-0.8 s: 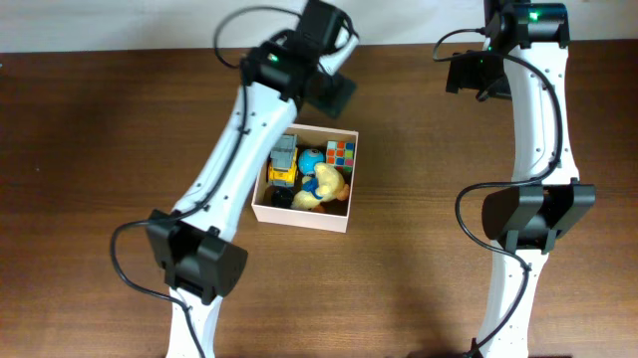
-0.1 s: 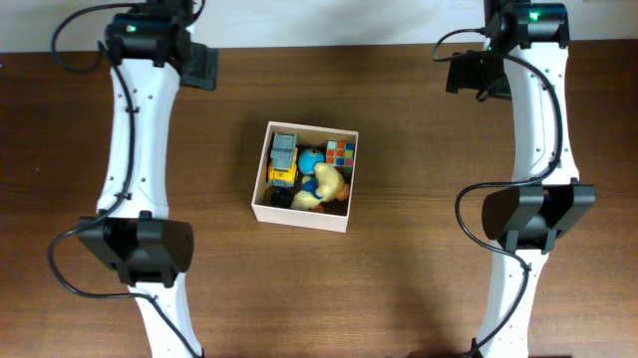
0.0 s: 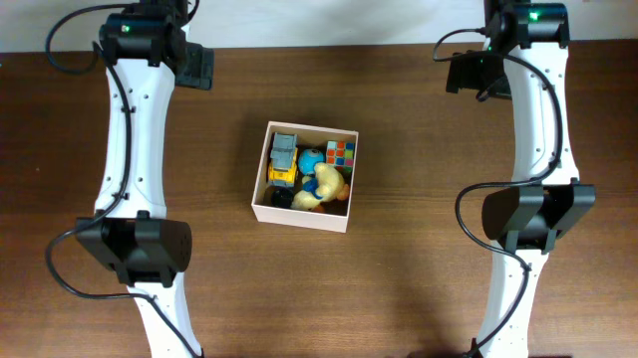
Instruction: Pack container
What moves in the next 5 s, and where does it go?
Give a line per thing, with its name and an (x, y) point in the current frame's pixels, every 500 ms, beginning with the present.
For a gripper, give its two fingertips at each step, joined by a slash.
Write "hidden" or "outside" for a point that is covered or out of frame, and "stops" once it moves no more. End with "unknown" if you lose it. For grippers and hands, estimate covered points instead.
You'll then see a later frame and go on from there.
robot's left gripper: (143, 65)/(198, 75) (148, 68)/(203, 77) (63, 19)/(144, 12) (81, 116)/(151, 107) (111, 187)/(174, 178) (114, 218)/(173, 204) (124, 232)/(180, 218) (135, 240)/(188, 227) stops

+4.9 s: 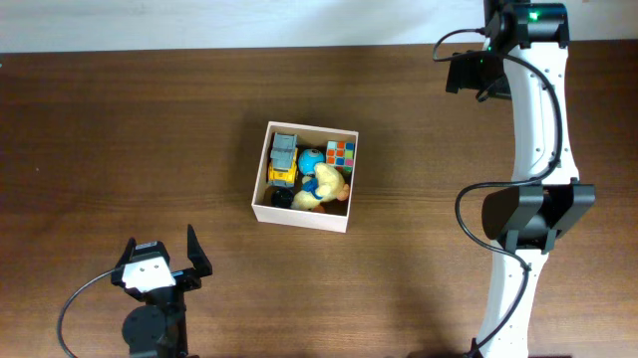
robot's right gripper: (456, 88)/(507, 95) (456, 89)/(507, 96) (491, 18)/(552, 29) (504, 97)/(569, 108) (470, 178)/(530, 177) (446, 219)/(500, 211) (440, 227)/(492, 219) (445, 225)/(497, 219) stops

